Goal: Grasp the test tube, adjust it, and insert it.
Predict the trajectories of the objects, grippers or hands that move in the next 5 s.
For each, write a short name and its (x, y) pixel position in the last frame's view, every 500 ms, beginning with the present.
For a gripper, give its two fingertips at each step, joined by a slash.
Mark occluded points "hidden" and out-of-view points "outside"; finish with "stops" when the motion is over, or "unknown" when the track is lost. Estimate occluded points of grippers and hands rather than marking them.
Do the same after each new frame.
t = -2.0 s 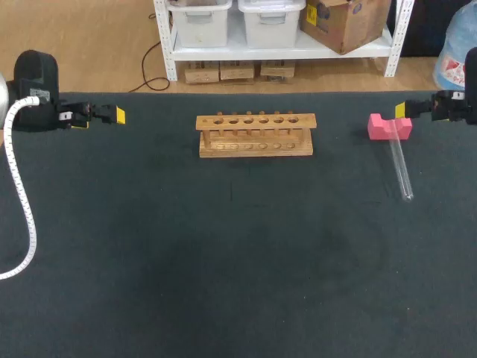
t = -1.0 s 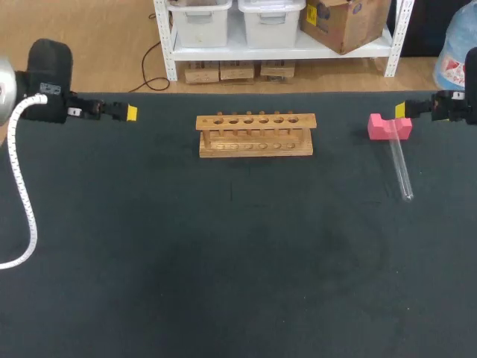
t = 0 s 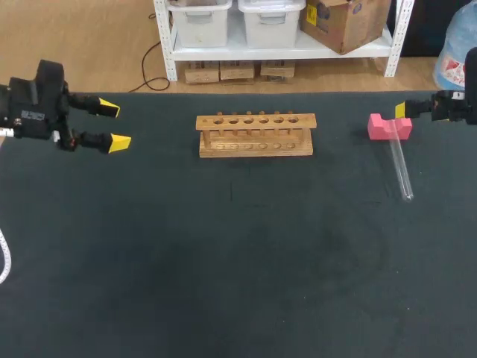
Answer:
robot's right gripper: (396, 121)/(430, 123) (396, 121)/(430, 124) (396, 121)/(430, 124) (398, 125)/(432, 123) (378, 144)/(416, 141) (379, 141)/(420, 137) (386, 143)/(431, 140) (388, 151)/(434, 145) (387, 160)/(433, 153) (384, 163)/(429, 158) (381, 162)/(424, 158)

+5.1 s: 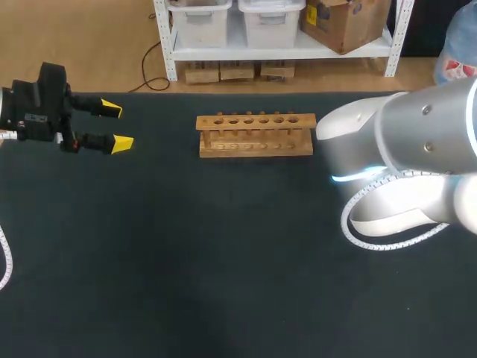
robot's right gripper: (380, 162)/(423, 158) (386, 164)/(409, 162) (389, 163)/(408, 162) (391, 163)/(404, 162) (393, 163)/(402, 162) (394, 162)/(404, 161) (396, 152)/(406, 152) (392, 137)/(402, 137) (348, 147)/(359, 148) (284, 157)/(295, 158) (271, 158)/(282, 159)

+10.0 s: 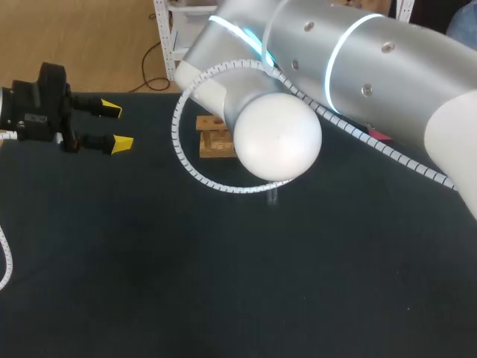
clear glass test tube: (272, 164) (272, 164) (273, 162) (272, 156) (269, 148) hidden hidden (266, 75) (265, 64) (269, 59) (280, 55)
robot's right gripper: (270, 155)/(279, 155) (270, 157)/(280, 157) (271, 155)/(280, 155) (270, 150)/(280, 150) (270, 135)/(280, 135) (269, 118)/(280, 118) (266, 104)/(276, 104) (263, 88)/(272, 88) (259, 75)/(268, 75) (264, 68)/(273, 67) (276, 66)/(286, 65)

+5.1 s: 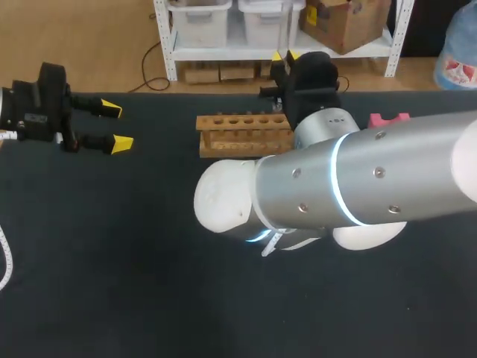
clear glass test tube: (282, 54) (287, 54) (287, 60) (287, 60) (288, 59) (288, 59) (288, 59) (288, 59) (287, 60) (285, 64) (285, 65)
robot's right gripper: (279, 64)/(289, 64) (283, 65)/(292, 64) (283, 70)/(293, 69) (283, 70)/(293, 68) (284, 68)/(293, 67) (285, 67)/(295, 66) (285, 67)/(295, 66) (285, 67)/(295, 66) (284, 70)/(294, 69) (280, 74)/(289, 73) (282, 75)/(291, 74)

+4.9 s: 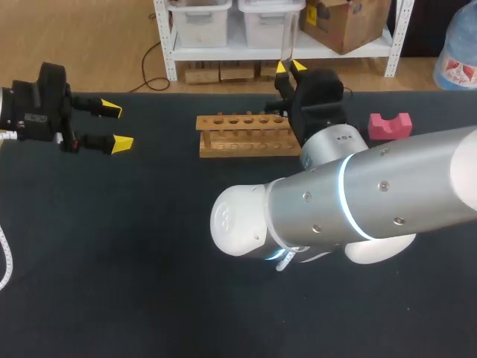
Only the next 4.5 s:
clear glass test tube: (285, 65) (285, 67) (283, 69) (282, 70) (284, 70) (283, 80) (283, 89) (283, 97) (281, 100) (280, 100)
robot's right gripper: (282, 75)/(291, 74) (282, 78)/(291, 77) (280, 79)/(289, 78) (278, 80)/(287, 79) (281, 81)/(290, 80) (281, 88)/(291, 87) (280, 97)/(289, 96) (279, 106)/(288, 105) stops

